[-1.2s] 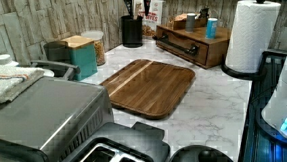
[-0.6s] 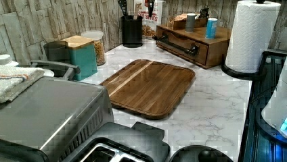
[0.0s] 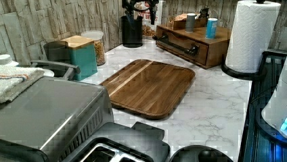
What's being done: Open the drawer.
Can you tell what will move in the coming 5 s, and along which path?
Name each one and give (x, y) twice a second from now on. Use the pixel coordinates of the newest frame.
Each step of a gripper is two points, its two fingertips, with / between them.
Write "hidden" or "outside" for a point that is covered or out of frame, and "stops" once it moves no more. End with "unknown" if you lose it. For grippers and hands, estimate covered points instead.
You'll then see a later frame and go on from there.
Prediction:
wooden drawer with black handle: (181, 46) (181, 46) (181, 46) (181, 46) (181, 46) (181, 46) (181, 46) (181, 46) (181, 46) (180, 46) (176, 48)
black robot gripper: (132, 25)/(152, 24) (150, 40)/(167, 36) (158, 35)/(174, 30) (158, 35)/(174, 29) (157, 35)/(173, 29) (157, 39)/(172, 33) (158, 46)/(173, 39) (158, 51)/(172, 44) (157, 54)/(171, 46) (156, 55)/(171, 46) (149, 55)/(165, 47)

